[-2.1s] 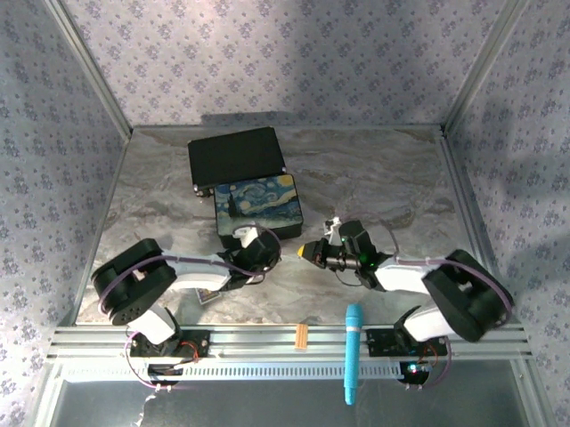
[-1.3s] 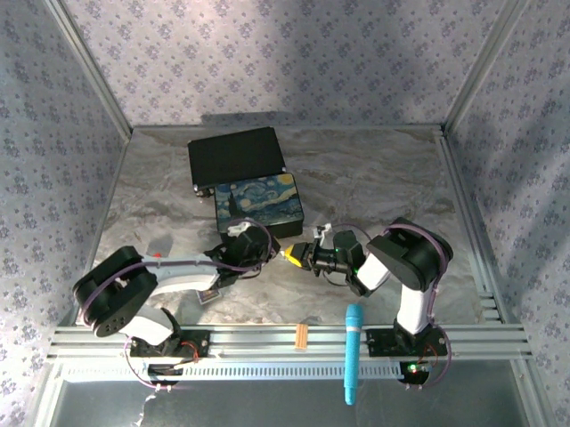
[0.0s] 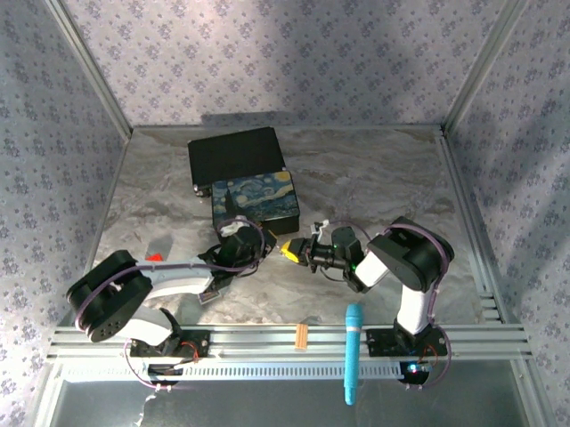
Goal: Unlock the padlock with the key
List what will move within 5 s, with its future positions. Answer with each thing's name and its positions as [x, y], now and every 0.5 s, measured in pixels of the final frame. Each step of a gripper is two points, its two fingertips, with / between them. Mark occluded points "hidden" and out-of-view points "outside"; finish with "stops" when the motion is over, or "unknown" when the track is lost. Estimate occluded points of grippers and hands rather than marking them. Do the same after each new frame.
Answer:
Starry Night painted box: [256, 206] [256, 205] [258, 208] [261, 211] [266, 212] stops
brass padlock: [268, 246] [267, 244] [269, 246] [271, 248] [274, 250] [275, 252] [275, 252] [277, 253] [277, 256] hidden hidden
small silver key: [277, 248] [276, 245] [277, 249] [279, 253] [282, 255] [283, 257] [283, 258] [284, 259] [284, 262] hidden hidden
robot's left gripper: [272, 240]/[274, 238] [272, 236]/[274, 234] [274, 236]/[276, 234] [274, 247]/[275, 245] [279, 248]/[280, 246] [280, 250]/[281, 247] [280, 250]/[282, 248] [282, 252]/[284, 250] [283, 251]/[285, 249] [281, 258]/[283, 256] [278, 258]/[280, 257]
robot's right gripper: [282, 247]/[282, 248] [281, 241]/[281, 241] [279, 238]/[280, 240] [293, 245]/[298, 252] [295, 267]/[314, 254] [288, 265]/[294, 255] [286, 260]/[291, 254] [287, 260]/[287, 260] [286, 261]/[293, 256] [300, 238]/[325, 236] [298, 214]/[315, 214]

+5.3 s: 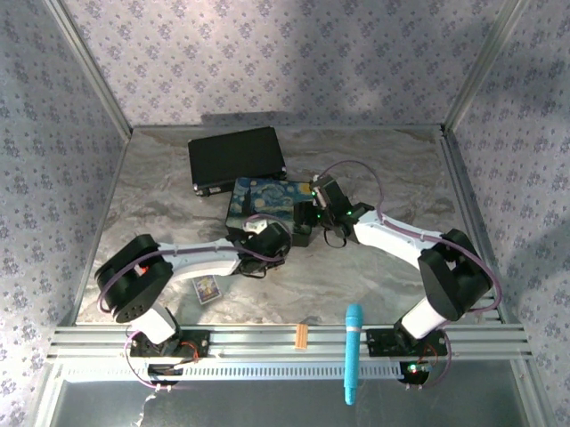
Starry Night painted box: [270, 211] [266, 210] [263, 208] [259, 214] [257, 216] [256, 218] stops
robot's left gripper: [269, 257]/[272, 257] [257, 257]/[261, 256] [246, 255]/[252, 256] [246, 256]/[253, 257] [248, 261]/[255, 264] [248, 262]/[251, 263] [252, 269]/[259, 273] [249, 271]/[255, 274] [243, 265]/[272, 275] [217, 239]/[250, 234] [204, 235]/[235, 225]
robot's right gripper: [299, 213]/[314, 213] [301, 216]/[315, 217] [298, 216]/[311, 216] [296, 216]/[310, 216] [295, 213]/[308, 215] [294, 213]/[307, 214] [294, 213]/[307, 215] [293, 214]/[307, 215] [292, 214]/[312, 215] [285, 215]/[312, 211] [254, 265]/[271, 260]

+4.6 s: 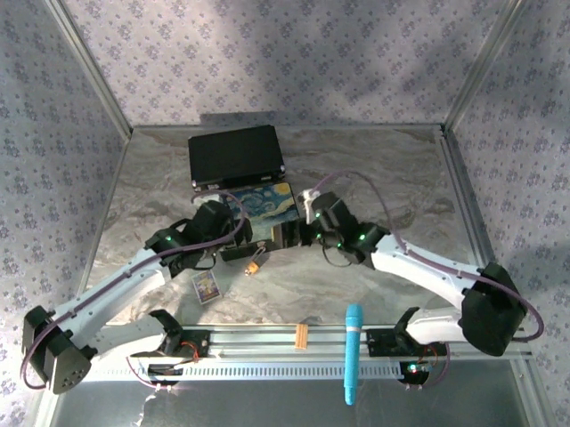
brass padlock: [255, 262] [254, 263] [254, 264] [255, 265] [258, 265] [266, 263] [273, 259] [286, 256] [301, 250] [321, 250] [334, 254]
small silver key: [248, 273] [247, 273] [247, 273] hidden [255, 279] [260, 274] [265, 268] hidden hidden [321, 265] [332, 268]
robot's left gripper: [212, 234]/[244, 228] [205, 235]/[236, 226] [206, 235]/[237, 226] [206, 235]/[237, 226] [210, 223]/[244, 226] [239, 223]/[259, 240] [251, 223]/[263, 238] [259, 222]/[271, 237] [259, 223]/[271, 238] [250, 212]/[272, 235] [241, 242]/[263, 262]
robot's right gripper: [276, 230]/[302, 223] [252, 265]/[269, 261] [248, 265]/[262, 261] [250, 265]/[259, 262] [257, 268]/[260, 267] [263, 263]/[265, 264] [269, 257]/[271, 257] [276, 248]/[278, 249] [292, 234]/[293, 235] [318, 251]/[320, 252] [337, 265]/[340, 266]

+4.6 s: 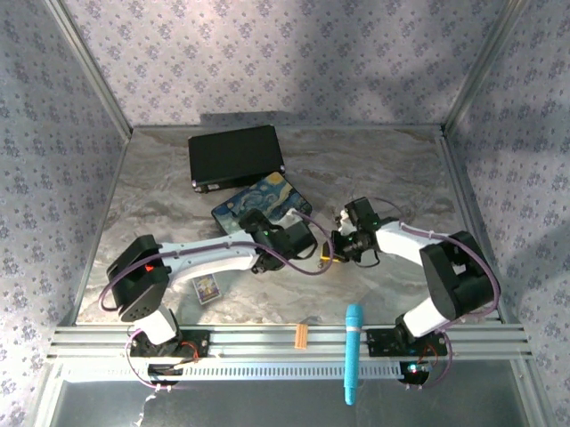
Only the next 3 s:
brass padlock: [325, 251] [336, 255] [345, 259] stops
small silver key: [321, 265] [334, 269] [346, 272] stops
robot's left gripper: [253, 218]/[275, 241] [230, 243]/[254, 262] [201, 238]/[230, 249] [199, 238]/[231, 245] [165, 207]/[201, 201] [140, 224]/[171, 215] [154, 215]/[184, 208]
robot's right gripper: [323, 255]/[325, 256] [340, 265]/[343, 265] [345, 261]/[353, 262] [340, 239]/[363, 238] [361, 198]/[390, 198] [385, 208]/[412, 210] [383, 206]/[413, 208]

